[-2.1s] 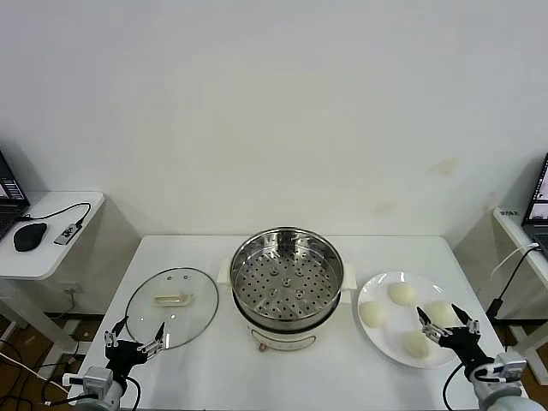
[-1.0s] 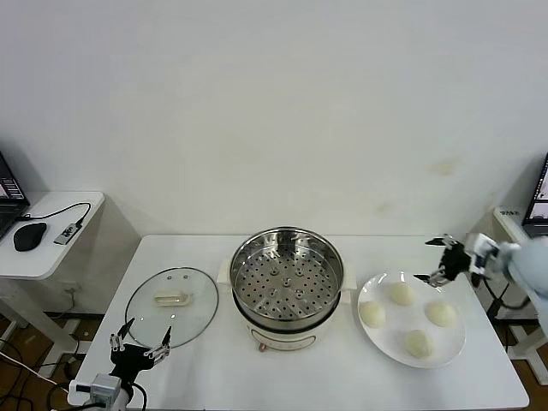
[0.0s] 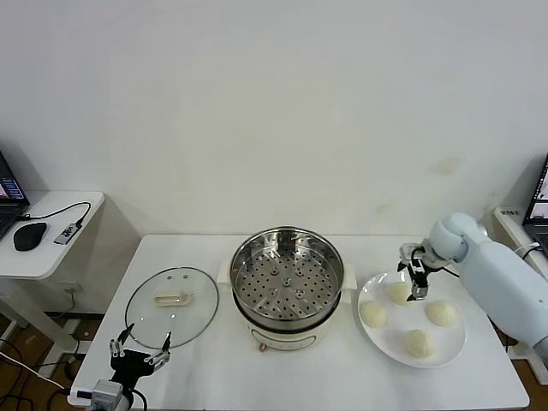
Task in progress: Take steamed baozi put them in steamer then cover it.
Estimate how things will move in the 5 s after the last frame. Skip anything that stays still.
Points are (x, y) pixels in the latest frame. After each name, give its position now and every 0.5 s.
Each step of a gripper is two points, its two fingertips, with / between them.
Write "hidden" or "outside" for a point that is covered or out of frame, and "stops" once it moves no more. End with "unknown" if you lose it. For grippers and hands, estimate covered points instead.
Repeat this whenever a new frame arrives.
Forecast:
white baozi: (402, 293) (402, 293) (402, 292) (404, 289) (376, 258) (327, 216) (306, 226) (294, 246) (290, 251) (286, 255) (284, 256)
robot's left gripper: (136, 324)/(172, 332) (137, 326)/(173, 335) (136, 328)/(172, 337) (138, 326)/(173, 335) (132, 320)/(168, 329) (121, 322)/(159, 329) (117, 325)/(155, 331) (119, 325)/(157, 332) (121, 327)/(159, 333) (122, 327)/(160, 333) (128, 325)/(165, 333)
robot's right gripper: (401, 276)/(409, 303) (401, 279)/(409, 307) (402, 285)/(407, 303) (406, 277)/(409, 293) (369, 225)/(374, 242) (305, 206)/(317, 221) (289, 237)/(307, 245) (286, 248)/(305, 252) (280, 254)/(298, 256) (270, 253)/(299, 257) (282, 220)/(312, 236)

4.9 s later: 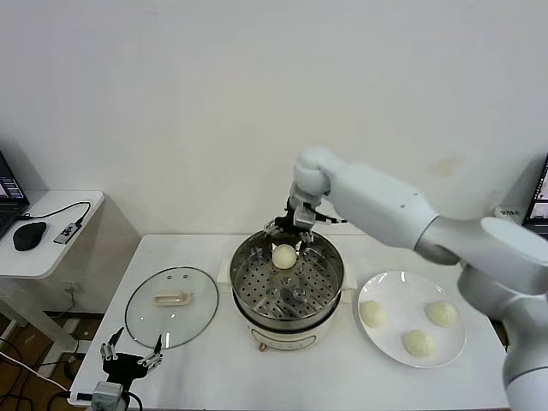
white baozi: (372, 313) (372, 313) (372, 313) (372, 313) (372, 313) (372, 313) (372, 313) (374, 313) (379, 302) (368, 267) (309, 251)
robot's left gripper: (126, 326)/(163, 333) (133, 324)/(170, 332) (132, 324)/(170, 332) (135, 326)/(173, 334) (136, 329)/(172, 337) (137, 332)/(173, 340) (140, 334)/(176, 342) (141, 334)/(177, 342) (144, 329)/(179, 337) (141, 321)/(177, 330) (135, 320)/(172, 328)
robot's right gripper: (274, 230)/(304, 242) (342, 211)/(360, 240) (384, 251)/(393, 283) (387, 289)/(392, 320) (380, 295)/(383, 325) (377, 299)/(380, 329) (372, 299)/(375, 328) (378, 306)/(380, 324) (389, 290)/(390, 308) (357, 245)/(360, 263) (296, 244)/(300, 261)

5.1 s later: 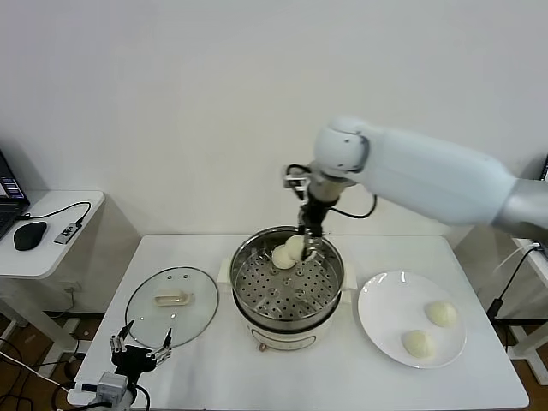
white baozi: (297, 247) (267, 271) (262, 276) (257, 281) stops
robot's left gripper: (136, 320)/(173, 327) (139, 317)/(176, 324) (143, 317)/(179, 323) (143, 319)/(180, 326) (145, 320)/(181, 327) (141, 324)/(178, 332) (142, 328)/(179, 336) (142, 332)/(178, 339) (143, 335)/(179, 342) stops
robot's right gripper: (288, 248)/(291, 265) (268, 269)/(271, 286) (259, 274)/(262, 291) (260, 263)/(264, 291) (309, 240)/(316, 271) (387, 258)/(397, 291) (415, 301)/(427, 334) (424, 318)/(436, 351) (424, 326)/(436, 359) (419, 328)/(430, 360) (419, 328)/(429, 360)

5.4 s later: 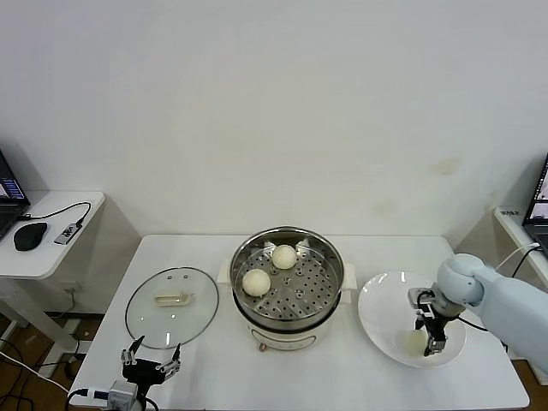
white baozi: (418, 342) (420, 329) (405, 287) (353, 242) (312, 251) (297, 282) (290, 299) stops
robot's left gripper: (146, 335)/(181, 343) (148, 331)/(184, 339) (141, 324)/(178, 332) (133, 319)/(171, 325) (131, 317)/(170, 323) (134, 317)/(172, 323) (137, 318)/(175, 324) (139, 318)/(177, 325) (144, 316)/(181, 323) (145, 320)/(182, 328) (145, 325)/(181, 333)
robot's right gripper: (421, 333)/(427, 355) (426, 320)/(431, 339) (399, 261)/(405, 279) (332, 230)/(346, 246) (298, 254)/(319, 260) (284, 286)/(305, 286) (279, 302)/(300, 301) (269, 293)/(304, 295) (315, 248)/(346, 268) (395, 249)/(409, 281) (433, 277)/(443, 307)

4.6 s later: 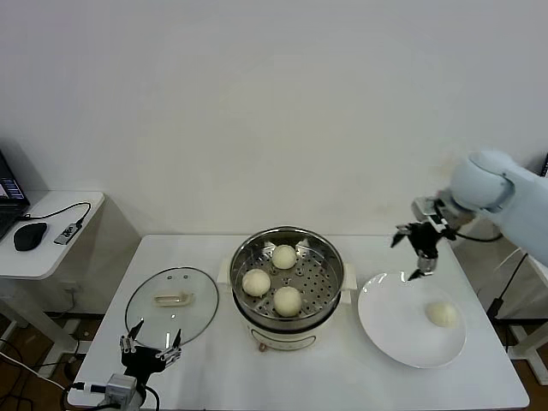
white baozi: (441, 313) (441, 313) (441, 313) (441, 313) (441, 312) (442, 311) (435, 299) (397, 263) (346, 244) (320, 253) (315, 268)
robot's left gripper: (145, 321)/(182, 329) (144, 326)/(181, 334) (143, 330)/(179, 337) (144, 331)/(180, 338) (145, 332)/(181, 340) (147, 332)/(182, 340) (146, 327)/(182, 334) (142, 322)/(179, 329) stops
robot's right gripper: (406, 254)/(417, 286) (437, 280)/(446, 310) (443, 292)/(454, 321) (443, 298)/(454, 327) (440, 299)/(449, 327) (442, 302)/(448, 321) (440, 291)/(445, 307) (390, 247)/(394, 263) (343, 237)/(346, 253) (319, 249)/(322, 264) (318, 264)/(321, 279)

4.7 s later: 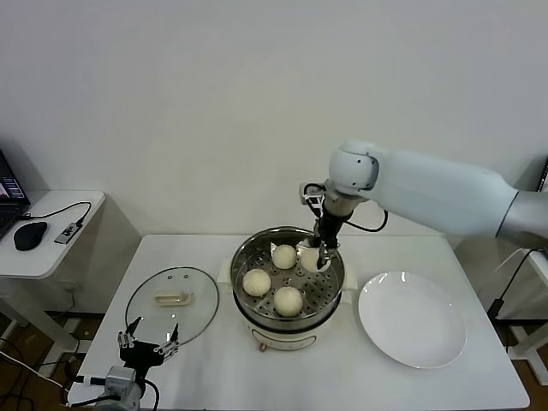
white baozi: (314, 259) (315, 273) (316, 274) stops
robot's left gripper: (142, 317)/(179, 323) (143, 319)/(179, 325) (145, 319)/(182, 325) (147, 316)/(184, 323) (144, 308)/(181, 311) (134, 297)/(173, 301) (124, 282)/(157, 297) (151, 283)/(162, 304) (157, 281)/(163, 301) (159, 277)/(164, 297) (160, 269)/(166, 288)
robot's right gripper: (318, 255)/(321, 271) (320, 268)/(322, 283) (322, 263)/(325, 289) (333, 235)/(333, 266) (349, 186)/(330, 216) (410, 204)/(377, 213) (455, 258)/(420, 255) (469, 276)/(433, 269) (474, 281)/(438, 273) (474, 285)/(438, 277) (472, 289)/(436, 281)

